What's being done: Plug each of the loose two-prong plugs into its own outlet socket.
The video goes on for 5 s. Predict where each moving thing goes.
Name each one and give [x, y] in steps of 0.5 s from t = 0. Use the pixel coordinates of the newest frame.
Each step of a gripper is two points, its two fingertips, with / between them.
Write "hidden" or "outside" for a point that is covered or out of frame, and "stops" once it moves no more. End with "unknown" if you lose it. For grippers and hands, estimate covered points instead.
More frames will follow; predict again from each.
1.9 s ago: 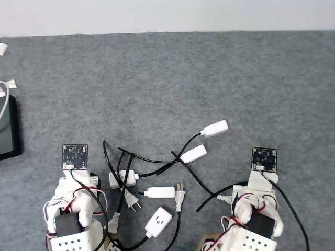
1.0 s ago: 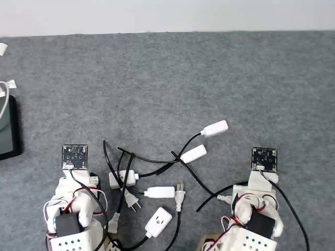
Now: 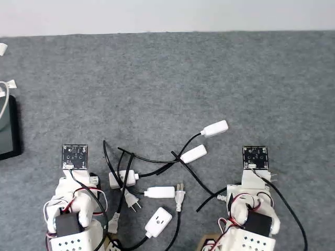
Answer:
white socket with black cord: [172, 156] [172, 156] [172, 156] [172, 156] [172, 156] [172, 156] [171, 155] [171, 154] [169, 150] [165, 146] [154, 144]
left gripper: [77, 175]/[92, 174] [73, 157]/[86, 155] [74, 157]/[90, 156] [97, 144]/[114, 146] [140, 141]/[158, 149] [174, 147]/[188, 161] [179, 149]/[188, 163] [183, 150]/[187, 161] [180, 147]/[185, 156] [173, 145]/[179, 151] [150, 145]/[160, 150]
right gripper: [241, 183]/[251, 183] [242, 166]/[251, 166] [248, 168]/[258, 169] [256, 168]/[265, 170] [268, 171]/[276, 175] [275, 175]/[281, 179] stops

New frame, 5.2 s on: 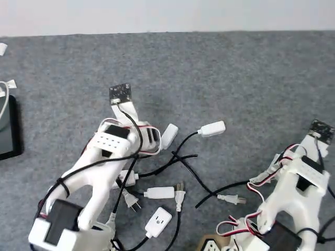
white socket with black cord: [197, 141] [197, 141] [197, 141] [197, 141] [197, 141] [197, 141] [201, 138] [208, 134] [211, 132] stops
white socket with black cord: [150, 143] [150, 143] [150, 143] [150, 143] [150, 143] [150, 143] [150, 142] [153, 141] [157, 139] stops
white socket with black cord: [143, 173] [143, 173] [143, 173] [143, 173] [143, 173] [145, 173] [151, 169] [156, 164] stops
white socket with black cord: [146, 185] [146, 185] [146, 185] [146, 185] [145, 189] [144, 189] [157, 182] [178, 171] [185, 167] stops
white two-prong plug with black cord: [120, 181] [120, 181] [120, 181] [120, 181] [119, 181] [118, 183] [129, 182] hidden [170, 149] stops
white two-prong plug with black cord: [119, 200] [119, 200] [119, 200] [119, 200] [120, 202] [121, 204] [142, 197] [155, 186] [156, 183] stops
left gripper: [140, 145]/[152, 150] [135, 143]/[152, 149] [126, 158]/[146, 164] [111, 183]/[128, 193] [108, 191]/[126, 201] [113, 190]/[131, 199] [132, 180]/[150, 190] [152, 157]/[170, 166] [150, 159]/[169, 170] [135, 199]/[153, 215] [137, 217]/[155, 235]

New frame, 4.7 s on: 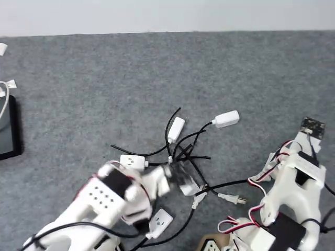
white socket with black cord: [211, 132] [211, 132] [211, 132] [211, 132] [211, 132] [211, 132] [211, 132] [209, 128] [208, 125] stops
white socket with black cord: [157, 139] [157, 139] [157, 139] [157, 139] [157, 139] [157, 139] [157, 139] [157, 131] [157, 121] stops
white socket with black cord: [154, 162] [154, 162] [154, 162] [154, 162] [154, 162] [154, 162] [154, 162] [154, 148] [153, 140] stops
white socket with black cord: [144, 232] hidden hidden [138, 205] [137, 204] [124, 199] hidden [135, 187] [135, 187] [135, 181] [135, 175]
white two-prong plug with black cord: [170, 149] [170, 149] [170, 149] [170, 149] [170, 149] [170, 149] [170, 149] [169, 149] [167, 142] stops
white two-prong plug with black cord: [156, 183] [156, 183] [156, 183] [156, 183] [156, 183] [152, 178] [152, 177] [142, 164] [142, 156] [146, 151] [150, 146]
left gripper: [128, 214]/[147, 232] [143, 219]/[160, 238] [157, 221]/[173, 240] [165, 213]/[181, 232] [149, 201]/[167, 217] [135, 195]/[147, 207] [139, 182]/[155, 192] [150, 144]/[167, 150] [140, 125]/[159, 132] [137, 140]/[154, 149] [134, 154]/[150, 166]

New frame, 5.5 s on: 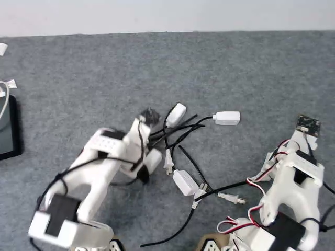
white socket with black cord: [157, 122] [163, 114] [170, 106] stops
white socket with black cord: [151, 138] [152, 125] [153, 112] stops
white socket with black cord: [185, 167] [185, 167] [185, 167] [185, 167] [184, 162] [188, 145] [196, 133] stops
white socket with black cord: [136, 169] [137, 153] [138, 136] stops
white two-prong plug with black cord: [154, 141] [158, 125] [162, 110] stops
white two-prong plug with black cord: [212, 183] [212, 183] [212, 183] [212, 183] [212, 181] [217, 176] [222, 169] [222, 169] [219, 172] [213, 175] [210, 176]
white two-prong plug with black cord: [241, 184] [241, 184] [241, 184] [241, 184] [241, 183] [238, 175] [234, 164] [234, 164] [229, 162] [218, 159] [214, 158]
left gripper: [131, 168]/[146, 183] [137, 162]/[154, 174] [144, 155]/[162, 166] [167, 178]/[183, 194] [185, 186]/[201, 203] [194, 164]/[211, 179] [192, 155]/[209, 169] [178, 175]/[193, 190] [157, 186]/[174, 200] [135, 178]/[155, 189] [126, 171]/[148, 179]
right gripper: [267, 172]/[273, 177] [267, 172]/[273, 177] [267, 172]/[273, 177] [267, 172]/[273, 177] [267, 172]/[273, 177] [267, 171]/[273, 177] [266, 171]/[273, 176] [266, 171]/[273, 176] [252, 174]/[259, 177] [220, 183]/[230, 182] [197, 194]/[207, 191]

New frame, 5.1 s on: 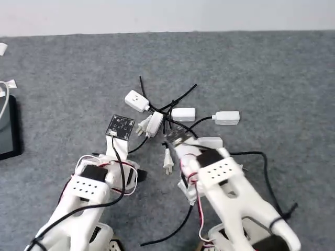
white two-prong plug with black cord: [181, 215] [213, 206] [246, 197] [273, 189] stops
left gripper: [125, 169]/[146, 177] [126, 169]/[147, 177] [127, 169]/[148, 177] [128, 169]/[149, 178] [130, 171]/[151, 180] [132, 174]/[153, 183] stops
right gripper: [193, 197]/[202, 192] [228, 191]/[236, 191] [264, 185]/[270, 189] [293, 180]/[299, 187] [278, 153]/[290, 159] [232, 134]/[246, 134] [222, 140]/[235, 137] [213, 145]/[224, 140] [205, 149]/[215, 142] [201, 148]/[212, 142] [198, 146]/[209, 142]

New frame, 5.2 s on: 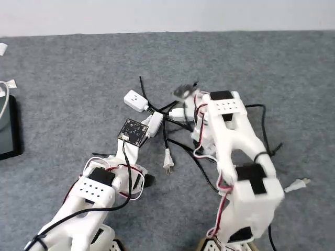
white socket with black cord: [196, 134] [192, 138] [188, 146] [196, 146] [196, 148] [196, 150] [195, 153] [193, 155] stops
left gripper: [133, 172]/[154, 181] [129, 170]/[150, 179] [129, 170]/[150, 179] [129, 170]/[150, 179] [129, 170]/[150, 179] [130, 169]/[151, 176] [128, 167]/[149, 173] [126, 165]/[147, 171] [124, 163]/[145, 169] [122, 162]/[143, 167] [120, 161]/[142, 165]
right gripper: [197, 145]/[208, 142] [176, 158]/[189, 152] [177, 166]/[189, 160] [185, 164]/[198, 159] [185, 167]/[197, 162] [185, 169]/[198, 164] [184, 164]/[197, 159] [182, 158]/[195, 153] [179, 155]/[192, 149] [176, 152]/[189, 147] [173, 149]/[186, 144]

